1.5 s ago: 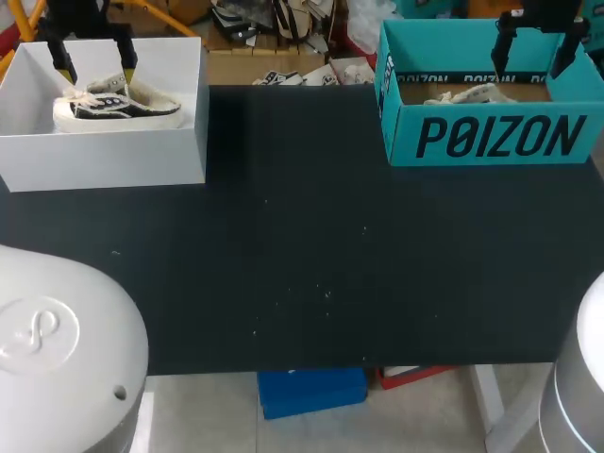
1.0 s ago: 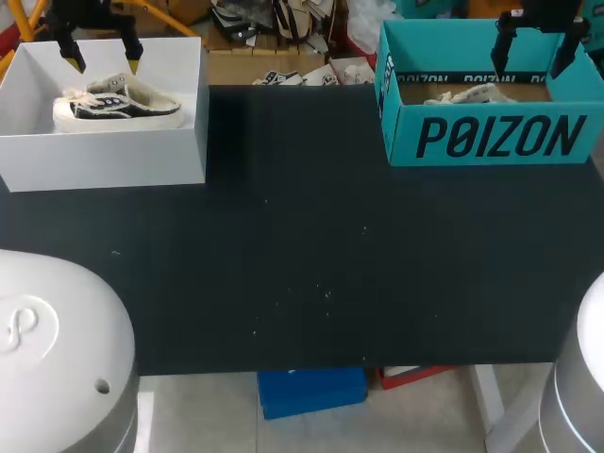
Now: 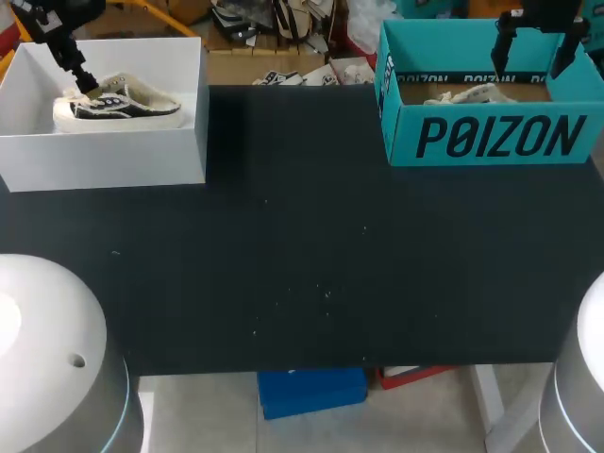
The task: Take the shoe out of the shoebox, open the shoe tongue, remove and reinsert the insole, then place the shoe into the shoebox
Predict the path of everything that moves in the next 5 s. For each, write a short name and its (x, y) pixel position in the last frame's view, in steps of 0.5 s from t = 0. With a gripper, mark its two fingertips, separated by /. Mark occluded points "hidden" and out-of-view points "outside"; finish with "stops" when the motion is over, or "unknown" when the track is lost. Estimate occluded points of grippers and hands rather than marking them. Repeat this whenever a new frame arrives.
black and white canvas sneaker: (118, 107) (118, 107) (118, 107) (118, 107) (118, 107) (118, 107) (118, 107) (118, 107) (114, 96) (109, 82) (139, 74)
robot's left gripper: (81, 65)/(97, 96) (81, 71)/(73, 107) (94, 73)/(71, 98) (100, 83)/(86, 105) (104, 84)/(93, 108) (114, 101)/(107, 117) (118, 114)/(113, 127) (120, 122)/(119, 126) (121, 116)/(120, 117) (111, 90)/(111, 91) (121, 67)/(120, 68)

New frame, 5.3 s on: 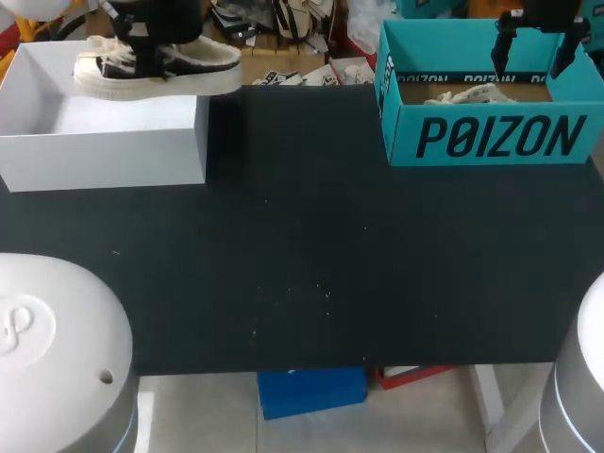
black and white canvas sneaker: (157, 69) (234, 120) (272, 172) (284, 201) (296, 229) stops
robot's left gripper: (163, 77)/(163, 78) (240, 131)/(240, 132) (277, 184)/(276, 185) (298, 221)/(298, 222) (305, 242)/(305, 243) (317, 223)/(317, 256) (299, 180)/(304, 224) (255, 184)/(258, 229) (234, 199)/(228, 243) (230, 200)/(222, 245) (230, 199)/(222, 245)
robot's right gripper: (500, 77)/(548, 77) (500, 77)/(548, 77) (500, 77)/(548, 77) (500, 77)/(548, 77) (500, 77)/(548, 77) (500, 77)/(548, 77) (500, 77)/(548, 77) (500, 77)/(548, 77) (500, 77)/(548, 77) (500, 77)/(548, 77) (453, 56)/(494, 41)

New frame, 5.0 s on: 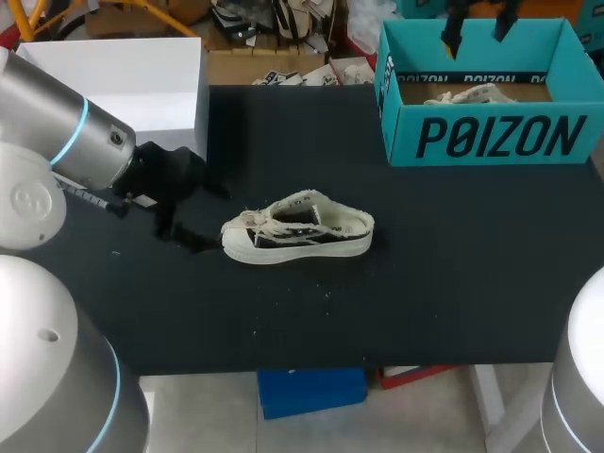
robot's right gripper: (453, 56)/(494, 41) (459, 63)/(482, 37) (445, 84)/(458, 54) (405, 129)/(414, 95) (396, 136)/(405, 104) (381, 172)/(387, 137) (381, 182)/(385, 145) (368, 207)/(369, 169) (360, 228)/(362, 189) (364, 236)/(363, 198) (356, 241)/(355, 205)

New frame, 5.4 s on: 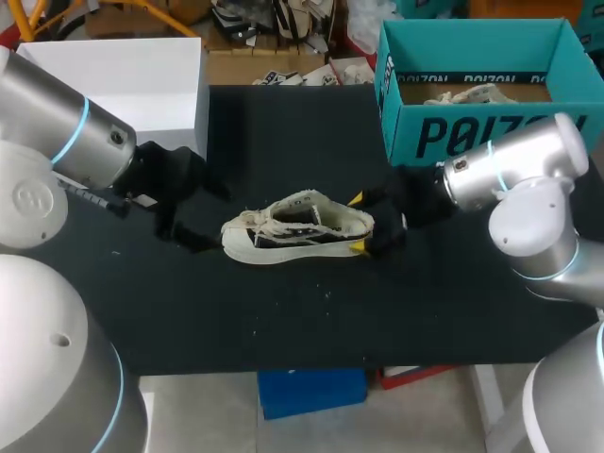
robot's left gripper: (230, 199)/(223, 244) (230, 199)/(222, 244) (230, 199)/(222, 244) (232, 202)/(235, 242) (228, 203)/(240, 226) (252, 179)/(283, 187) (248, 186)/(287, 190) (262, 170)/(307, 171) (270, 163)/(319, 166) (282, 183)/(330, 191) (282, 199)/(327, 213)

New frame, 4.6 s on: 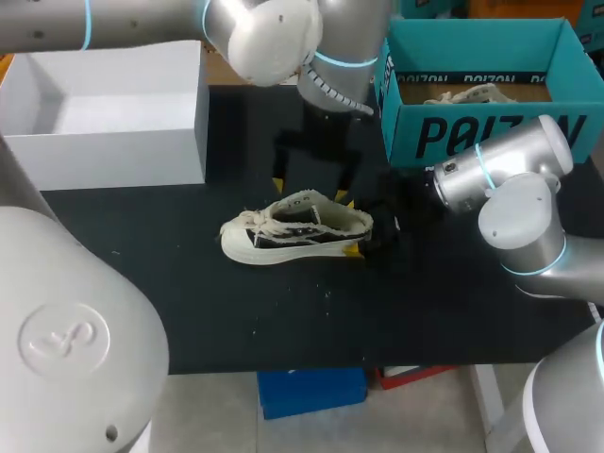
robot's left gripper: (283, 187)/(331, 196) (281, 202)/(325, 217) (275, 209)/(316, 228) (288, 216)/(305, 224) (301, 215)/(302, 215) (294, 204)/(295, 204) (281, 202)/(282, 202) (263, 207)/(264, 207) (249, 214)/(250, 214) (243, 223)/(244, 223) (238, 215)/(260, 218)

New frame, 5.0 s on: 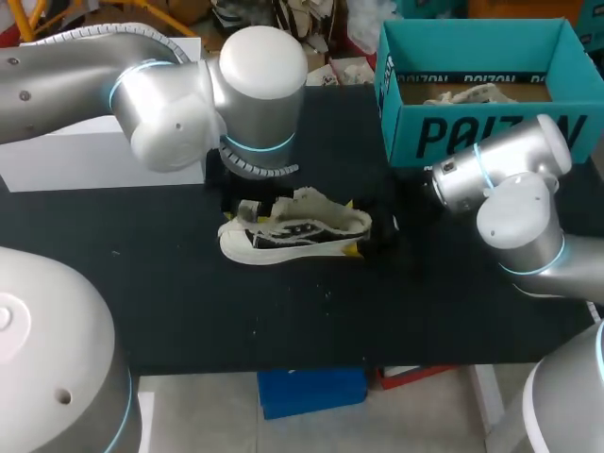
robot's left gripper: (238, 215)/(260, 218) (247, 176)/(287, 190) (284, 181)/(289, 185) (298, 181)/(298, 181) (303, 192)/(303, 192) (310, 197)/(310, 197) (317, 191)/(317, 191) (316, 211)/(316, 211) (313, 220)/(313, 220) (311, 235)/(311, 235) (311, 245)/(311, 245)

